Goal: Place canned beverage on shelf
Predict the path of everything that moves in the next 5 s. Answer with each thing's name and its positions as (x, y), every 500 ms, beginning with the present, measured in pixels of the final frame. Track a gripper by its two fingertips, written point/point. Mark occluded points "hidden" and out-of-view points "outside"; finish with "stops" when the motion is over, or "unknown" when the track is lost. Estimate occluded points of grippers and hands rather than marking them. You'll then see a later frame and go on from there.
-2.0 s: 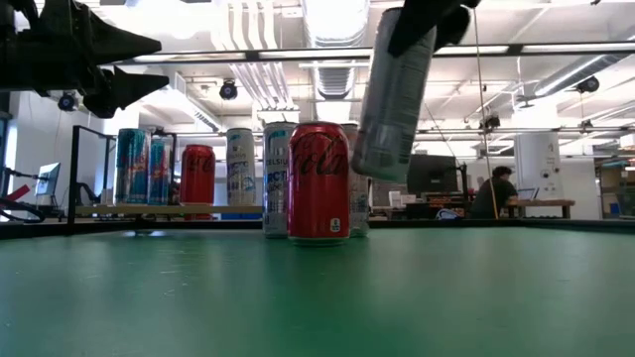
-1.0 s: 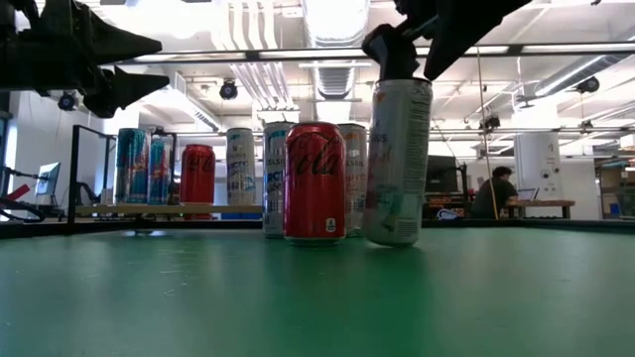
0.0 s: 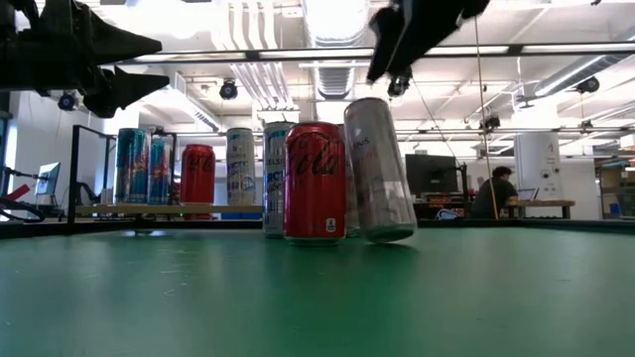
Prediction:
white and orange Celsius can: (379, 171) (407, 187) (435, 202) (461, 215) (477, 215) (486, 215) (495, 215) (477, 215) (458, 215) (454, 209) (453, 201)
white and orange Celsius can: (346, 180) (350, 193) (354, 206) (357, 216) stops
robot's right gripper: (381, 69)/(366, 76) (436, 29)/(414, 60) outside/(428, 21) outside (468, 9)/(473, 54) (449, 103)/(484, 132) (455, 154)/(509, 172) (439, 196)/(496, 204) (427, 212)/(480, 219) (420, 218)/(472, 225) (422, 217)/(459, 223)

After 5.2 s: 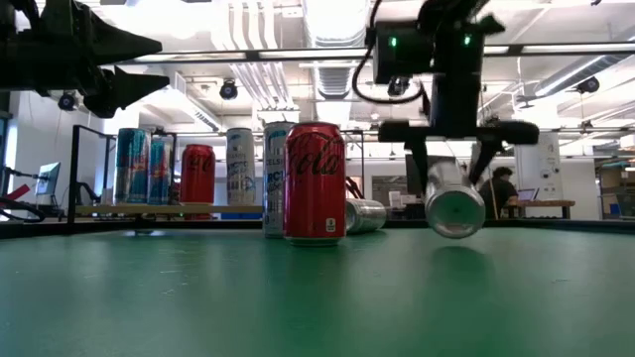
white and orange Celsius can: (452, 198) (442, 166) (440, 170) (439, 175) (440, 182) stops
robot's right gripper: (420, 193)/(454, 198) (417, 145)/(446, 149) (419, 133)/(451, 135) (419, 149)/(449, 149) (421, 159)/(452, 161) (407, 154)/(448, 156) (426, 147)/(476, 142) (408, 110)/(459, 110) (354, 84)/(400, 89) (344, 146)/(383, 147) (346, 168)/(383, 168)

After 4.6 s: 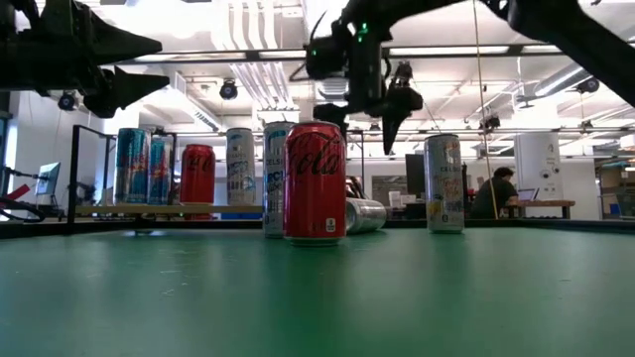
robot's right gripper: (343, 153)/(381, 154) (347, 168)/(382, 168) (350, 178)/(378, 179) (352, 198)/(378, 198) (354, 207)/(384, 207) (353, 210)/(385, 210) (349, 213)/(380, 214) (363, 214)/(378, 214) (355, 215)/(383, 215) (357, 222)/(389, 222) (361, 224)/(384, 224)

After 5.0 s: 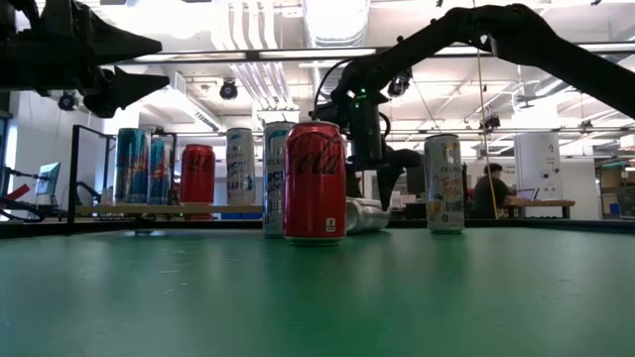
white and orange Celsius can: (358, 216) (358, 216) (357, 210) (366, 207) (365, 211) (364, 215) (363, 216) (362, 216) (365, 216) (370, 216) (376, 216)
robot's right gripper: (361, 224)/(384, 224) (360, 214)/(383, 214) (359, 198)/(379, 199) (370, 196)/(385, 193) (370, 194)/(382, 192) (374, 198)/(385, 196) (377, 196)/(386, 194) (374, 193)/(387, 192) (394, 133)/(418, 132) (430, 93)/(460, 94) (440, 106)/(471, 110)

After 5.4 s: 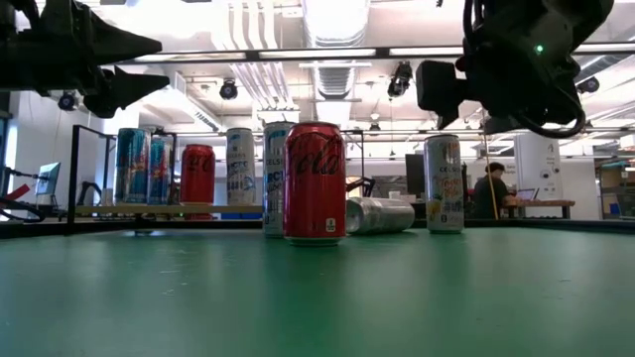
white and orange Celsius can: (444, 183) (444, 183) (444, 183) (446, 183) (447, 183) (447, 183) (449, 183) (456, 184) stops
robot's right gripper: (442, 134)/(484, 141) (437, 147)/(487, 154) (436, 158)/(484, 162) (427, 170)/(472, 168) (425, 174)/(469, 172) (424, 177)/(470, 175) (427, 177)/(472, 175) (433, 186)/(479, 181) (440, 182)/(488, 175) (430, 174)/(480, 169) (446, 171)/(501, 163)

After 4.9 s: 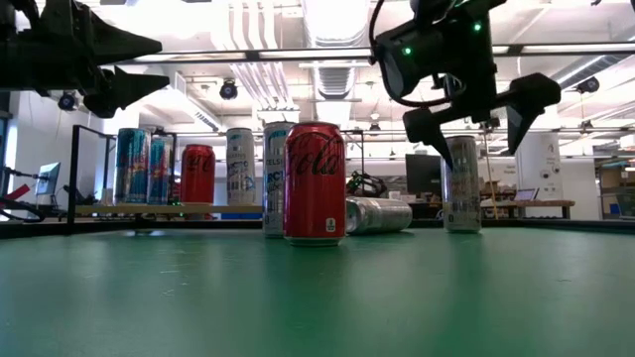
white and orange Celsius can: (460, 184) (460, 184) (460, 184) (457, 182) (438, 163) (402, 155) (366, 149) (329, 142) (329, 143) (332, 144) (334, 144)
robot's right gripper: (450, 170)/(505, 160) (433, 176)/(483, 176) (424, 170)/(469, 172) (428, 179)/(459, 180) (411, 160)/(436, 160) (390, 104)/(418, 114) (351, 77)/(380, 94) (275, 66)/(321, 85) (254, 58)/(303, 77) (275, 51)/(324, 67) outside/(353, 17)

